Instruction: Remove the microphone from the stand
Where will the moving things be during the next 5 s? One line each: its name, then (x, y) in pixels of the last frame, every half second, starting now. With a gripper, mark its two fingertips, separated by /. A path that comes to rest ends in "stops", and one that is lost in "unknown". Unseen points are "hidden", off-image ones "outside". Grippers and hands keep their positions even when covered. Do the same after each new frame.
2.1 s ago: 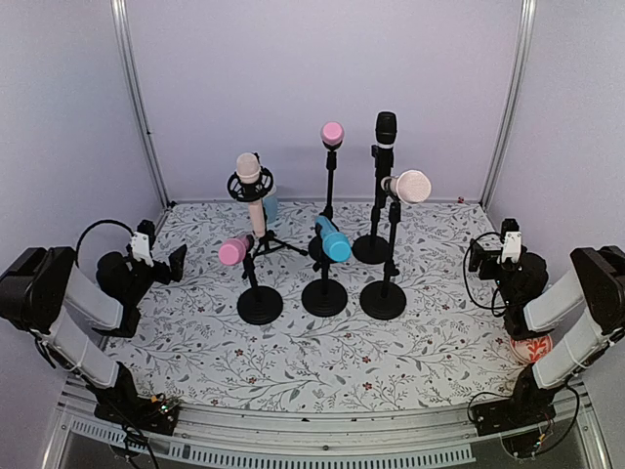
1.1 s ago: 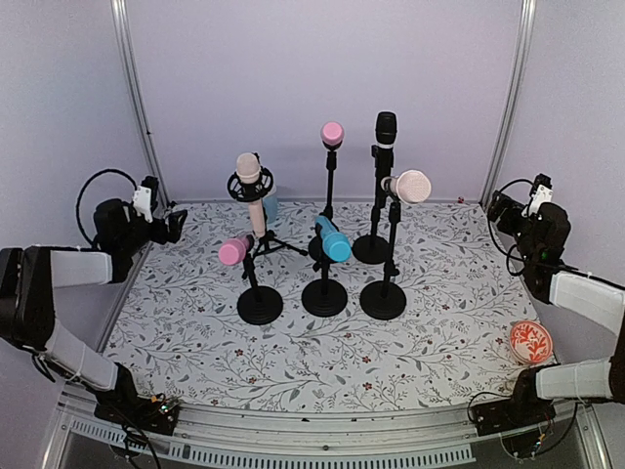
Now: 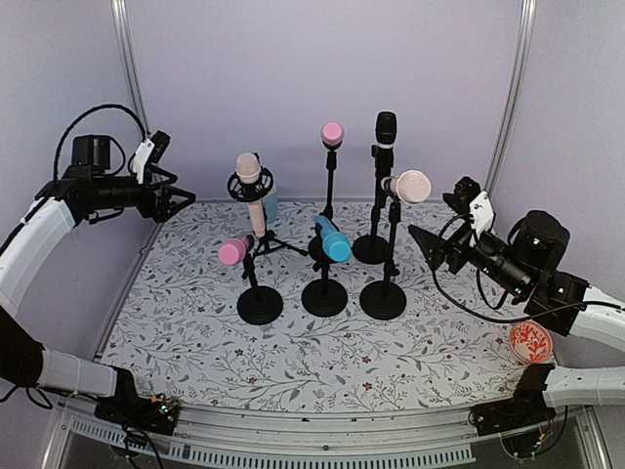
pale pink microphone: (407, 187) (407, 186) (412, 185) (425, 183) (429, 184) (425, 182) (432, 180) (446, 179) (457, 182) (464, 184) (498, 161)
black round-base microphone stand: (388, 264) (388, 264) (390, 264) (394, 264) (394, 265) (393, 267) (398, 269) (405, 264) (403, 259) (400, 263) (388, 261)
robot's left gripper: (176, 179)/(194, 198) (224, 152)/(239, 175) (305, 153)/(320, 180) (368, 186)/(386, 208) (393, 210)/(408, 228) (404, 209)/(410, 216) (409, 208)/(414, 213) (416, 200)/(421, 207) stops
robot's right gripper: (410, 227)/(444, 196) (385, 191)/(413, 165) (387, 187)/(409, 168) (409, 182)/(431, 166) (409, 184)/(430, 168) (400, 184)/(421, 168) (408, 185)/(429, 167) (423, 182)/(443, 163) (440, 183)/(459, 163) (449, 185)/(467, 165) (463, 180)/(481, 159)

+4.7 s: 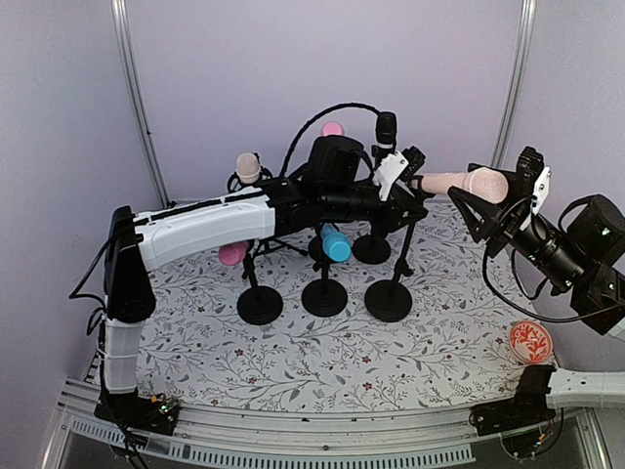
pale pink microphone: (466, 185) (515, 149) (484, 142) (452, 135) (360, 155) (344, 148) (310, 126) (261, 178) (212, 233) (174, 277) (170, 285)
black round-base microphone stand: (399, 266) (382, 258) (378, 256) stops
robot's left gripper: (415, 203)/(420, 210) (395, 200)/(400, 205) (390, 193)/(407, 216) (346, 134)/(365, 173) (328, 140)/(336, 183) (326, 158)/(329, 176) (291, 135)/(296, 151) (148, 177)/(157, 186) (170, 256)/(178, 262) (164, 289)/(172, 295) (153, 285)/(174, 298)
robot's right gripper: (453, 185)/(472, 165) (511, 144)/(528, 127) (521, 122)/(537, 110) (447, 122)/(462, 113) (354, 139)/(366, 131) (339, 134)/(348, 125) (362, 113)/(380, 102) (428, 149)/(447, 147) (406, 229)/(421, 239) (402, 256)/(410, 273) (385, 260)/(388, 275)

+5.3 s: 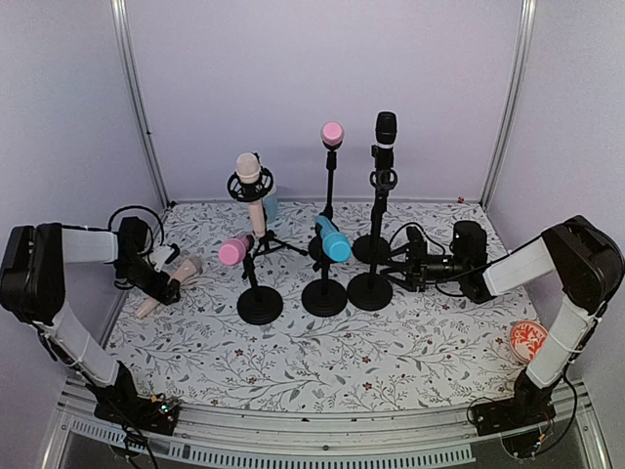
black round-base microphone stand: (374, 255) (374, 255) (373, 270) (377, 268) (378, 268) (378, 268) (382, 267) (409, 262) (461, 252) (469, 252) (469, 252)
robot's left gripper: (153, 284)/(178, 298) (169, 243)/(194, 258) (181, 240)/(205, 258) (181, 238)/(204, 257) (180, 238)/(203, 258) (178, 235)/(201, 256) (178, 233)/(200, 255) (178, 233)/(200, 256) (178, 235)/(200, 257) (178, 232)/(200, 255) (179, 226)/(200, 248)
robot's right gripper: (381, 259)/(382, 272) (378, 260)/(378, 265) (379, 263)/(379, 266) (383, 261)/(385, 263) (389, 257)/(407, 261) (370, 247)/(396, 241) (373, 236)/(388, 232) (418, 224)/(427, 222) (475, 213)/(483, 214) (475, 204)/(509, 209) (405, 209)/(443, 207)

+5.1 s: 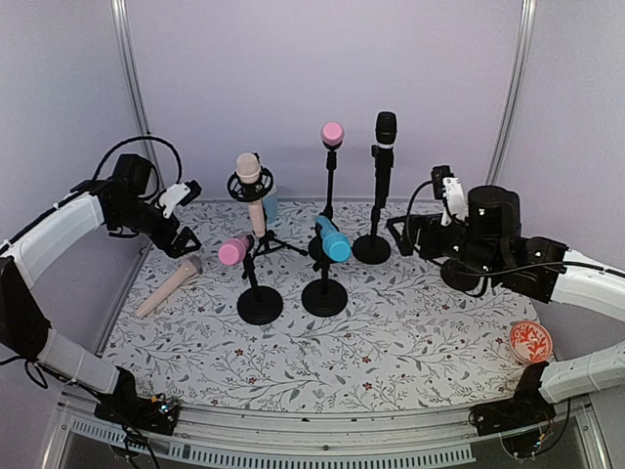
blue microphone: (333, 240) (326, 239) (318, 238) (311, 237) (325, 230) (342, 223) (371, 215) (374, 221) (380, 225) stops
short black round-base microphone stand: (324, 278) (324, 278) (324, 278) (324, 278) (327, 281) (331, 284) (339, 289) (340, 295) (342, 297) (343, 301) (343, 307)
robot's left gripper: (178, 225)/(199, 247) (175, 213)/(195, 235) (175, 207)/(194, 230) (176, 205)/(194, 229) (204, 186)/(217, 215) (261, 180)/(272, 209) (323, 212)/(336, 238) (344, 240)/(357, 258) (351, 259)/(361, 271) (361, 267)/(369, 275) (365, 273)/(369, 278)
robot's right gripper: (389, 222)/(426, 219) (320, 256)/(354, 249) (322, 267)/(360, 241) (296, 257)/(321, 220) (306, 240)/(318, 223) (340, 218)/(357, 203) (363, 220)/(381, 208) (364, 229)/(381, 218) (369, 232)/(386, 220) stops

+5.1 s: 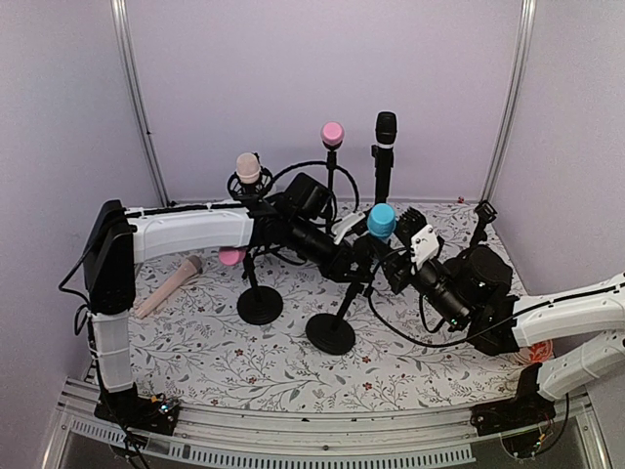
blue microphone: (380, 228) (382, 222) (385, 216) (386, 216) (388, 212) (391, 205) (436, 151) (478, 117) (452, 130) (379, 167) (327, 170)
short black round-base microphone stand: (343, 308) (348, 308) (353, 308) (356, 310) (356, 310) (356, 309) (346, 297) (337, 287) (321, 298) stops
robot's left gripper: (365, 272)/(370, 277) (374, 259)/(378, 264) (377, 255)/(381, 260) (379, 256)/(383, 261) (380, 257)/(384, 263) (378, 257)/(382, 263) (357, 257)/(361, 262) (365, 240)/(370, 250) (338, 225)/(342, 258) (306, 214)/(305, 257) (300, 196)/(301, 227)
robot's right gripper: (368, 236)/(385, 222) (372, 225)/(388, 208) (374, 224)/(389, 205) (374, 225)/(389, 206) (377, 226)/(391, 206) (378, 218)/(393, 196) (508, 101)/(518, 84) (477, 120)/(493, 105) (449, 130)/(465, 117) (374, 164)/(389, 152) (315, 171)/(327, 160)

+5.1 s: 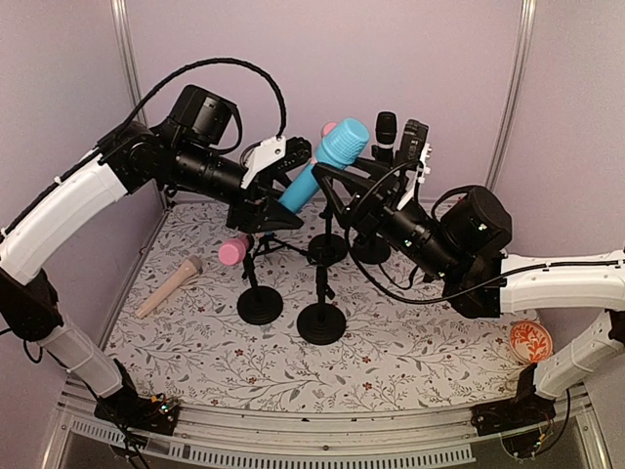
blue microphone: (319, 170) (234, 135) (169, 201) (148, 254) (151, 271) (154, 281) stops
short black round-base microphone stand: (321, 298) (321, 298) (321, 298) (321, 298) (321, 298) (321, 298) (321, 298) (363, 283) (417, 276) (455, 273) (463, 274)
robot's left gripper: (300, 199)/(300, 224) (245, 166)/(248, 180) (142, 232)/(149, 240) (136, 285)/(143, 290) (132, 291)/(145, 300) (133, 271)/(151, 282) (176, 232)/(194, 250) (192, 233)/(208, 251) (195, 233)/(211, 252) (196, 231)/(212, 251) (202, 233)/(216, 253)
robot's right gripper: (314, 169)/(326, 158) (314, 171)/(333, 155) (361, 222)/(377, 214) (348, 261)/(372, 248) (326, 251)/(352, 235) (304, 256)/(329, 239) (309, 255)/(321, 247) (354, 233)/(367, 225) (427, 218)/(440, 213) (463, 220)/(477, 215) (457, 209)/(489, 201)

